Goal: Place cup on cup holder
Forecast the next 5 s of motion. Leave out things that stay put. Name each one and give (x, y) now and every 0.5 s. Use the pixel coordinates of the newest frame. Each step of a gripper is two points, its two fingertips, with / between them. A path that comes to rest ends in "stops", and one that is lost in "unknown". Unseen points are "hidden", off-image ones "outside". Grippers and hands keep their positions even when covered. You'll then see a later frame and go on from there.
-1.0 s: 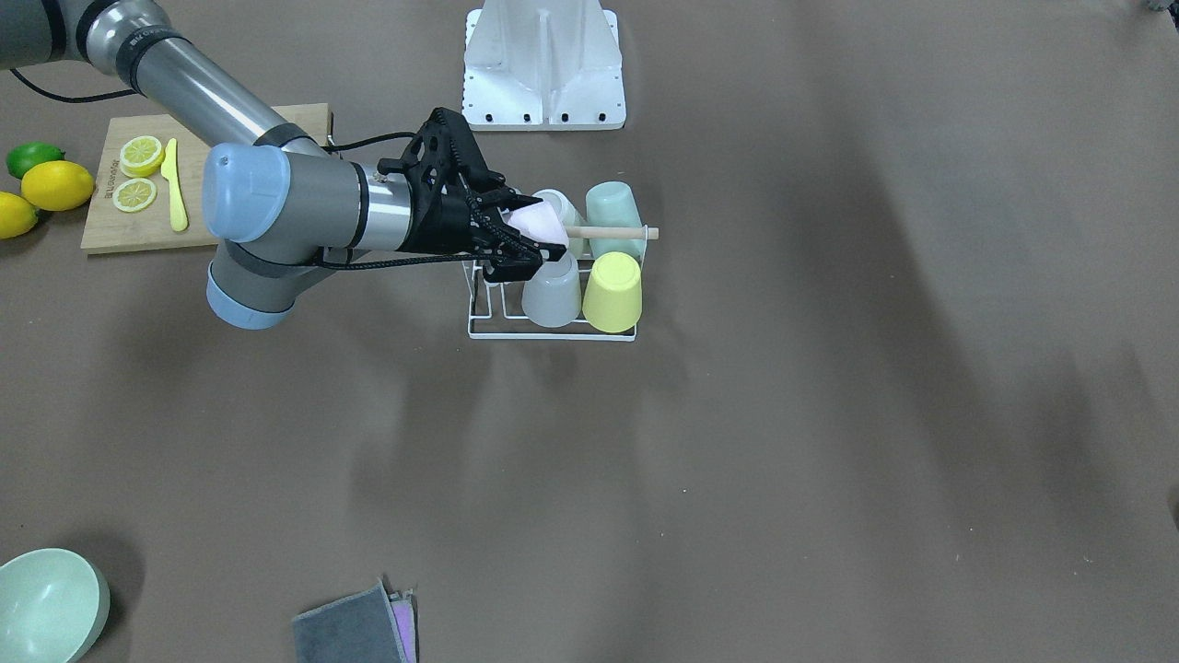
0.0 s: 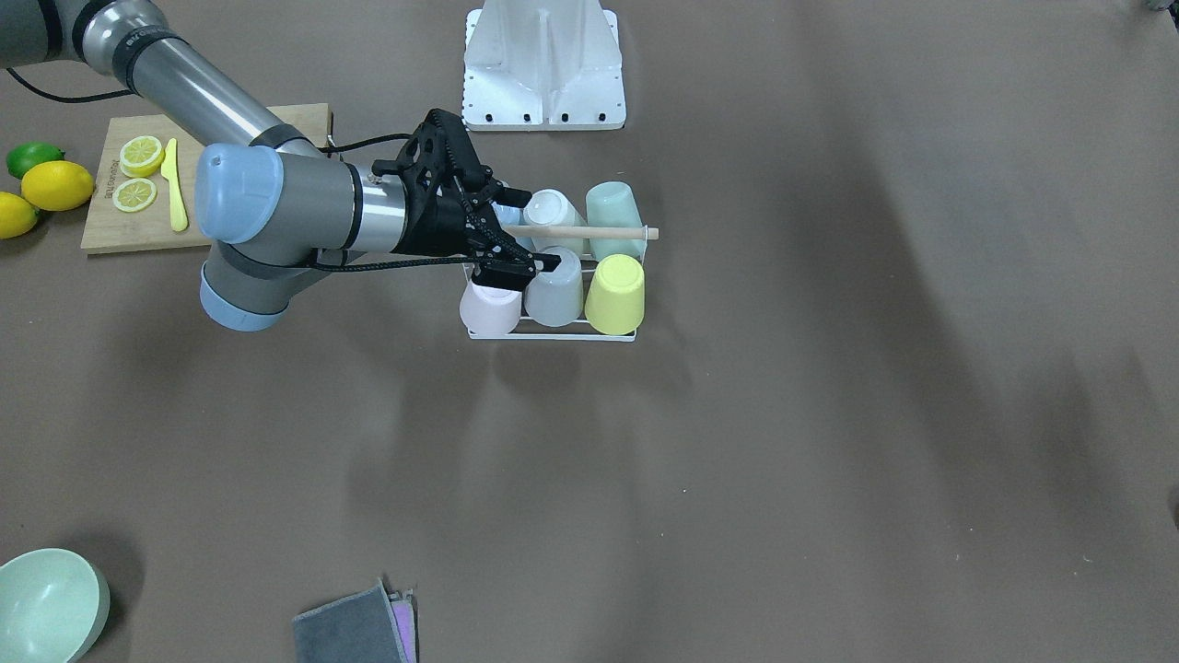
robot's right gripper: (528, 202)/(555, 261) (466, 230)/(484, 295) (363, 265)/(368, 335) (280, 267)/(268, 342) (227, 213)/(198, 283) (173, 234)/(114, 287) (87, 301)/(3, 328) (1, 368)/outside outside outside outside

